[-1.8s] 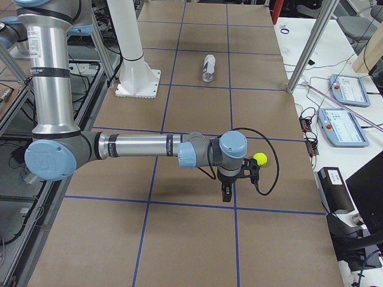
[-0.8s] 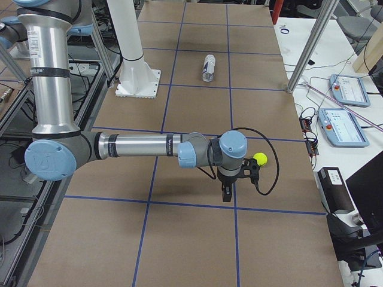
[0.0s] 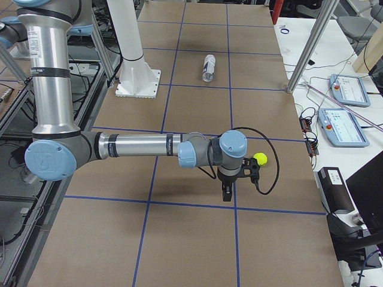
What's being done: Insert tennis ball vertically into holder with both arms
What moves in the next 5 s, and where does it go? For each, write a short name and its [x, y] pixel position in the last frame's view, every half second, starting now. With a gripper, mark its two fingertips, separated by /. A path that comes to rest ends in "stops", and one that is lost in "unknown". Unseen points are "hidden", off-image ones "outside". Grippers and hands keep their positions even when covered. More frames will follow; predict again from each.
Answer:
robot's left gripper: outside outside/[229, 0] [240, 3]/[234, 8] [245, 15]/[236, 19] [244, 29]/[233, 31] [231, 47]/[218, 48] [219, 64]/[206, 64] [215, 69]/[202, 69] [213, 72]/[200, 72] [213, 73]/[201, 73] [213, 75]/[200, 75]

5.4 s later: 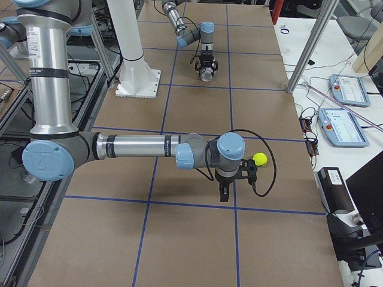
clear tennis ball can: [207, 69] [208, 70] [208, 70] [208, 67] [211, 64] [217, 63] [223, 61] [227, 63] [230, 68] [229, 72] [228, 75]
robot's left gripper: [212, 77]/[200, 77] [214, 78]/[202, 79] [214, 78]/[203, 79] [214, 75]/[203, 76] [217, 66]/[206, 69] [226, 54]/[215, 57] [235, 49]/[225, 51] [240, 52]/[233, 55] [238, 60]/[231, 64] [236, 63]/[229, 66] [235, 62]/[227, 66]

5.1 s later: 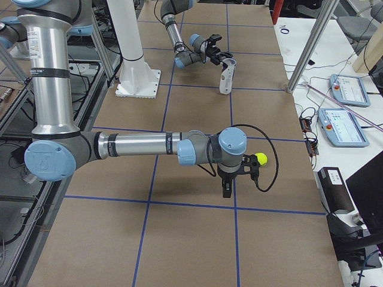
robot's left gripper: [235, 62]/[227, 66] [235, 62]/[226, 66] [234, 61]/[226, 64] [234, 59]/[225, 63] [235, 56]/[223, 60] [238, 51]/[225, 55] [236, 58]/[223, 62] [231, 65]/[217, 69] [230, 68]/[217, 72] [232, 70]/[220, 74] [235, 71]/[222, 76]

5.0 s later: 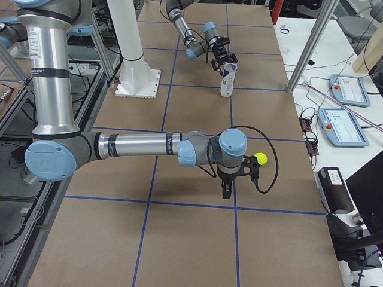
yellow tennis ball: hidden hidden hidden hidden hidden hidden [223, 156] [223, 156] [223, 148] [223, 139] [223, 112]
robot's right gripper: [225, 174]/[225, 195] [225, 174]/[225, 195] [225, 174]/[225, 195] [225, 171]/[226, 191] [225, 148]/[224, 165] [220, 144]/[219, 159] [222, 145]/[221, 160] [223, 149]/[223, 163] [225, 150]/[225, 162] [225, 137]/[225, 147] [231, 99]/[229, 108]

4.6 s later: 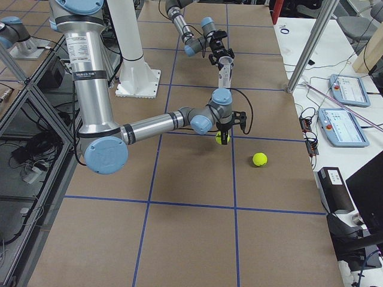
yellow tennis ball: [223, 138] [224, 109] [225, 80] [226, 62] [227, 55] [226, 60] [222, 74] [220, 83] stops
robot's right gripper: [226, 134]/[225, 144] [231, 95]/[229, 104] [228, 71]/[225, 80] [228, 60]/[224, 68] [230, 53]/[225, 61] [232, 48]/[228, 56] [230, 49]/[226, 56] [230, 47]/[225, 57] [229, 48]/[224, 58] [237, 68]/[235, 79] [257, 109]/[260, 122]

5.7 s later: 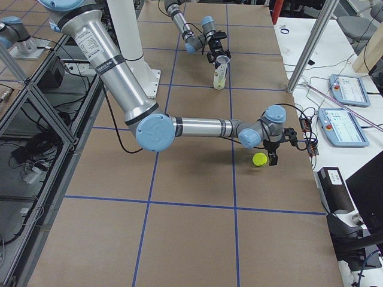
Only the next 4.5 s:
yellow tennis ball: [260, 159] [260, 159] [260, 159] [260, 159] [260, 142] [260, 124] [250, 96] [237, 65] [228, 51] [223, 51]
robot's right gripper: [267, 150]/[271, 165] [266, 151]/[270, 165] [262, 152]/[266, 166] [259, 153]/[263, 167] [259, 153]/[262, 164] [261, 128]/[262, 138] [252, 91]/[250, 101] [239, 58]/[235, 67] [227, 49]/[222, 56] [225, 51]/[220, 59]

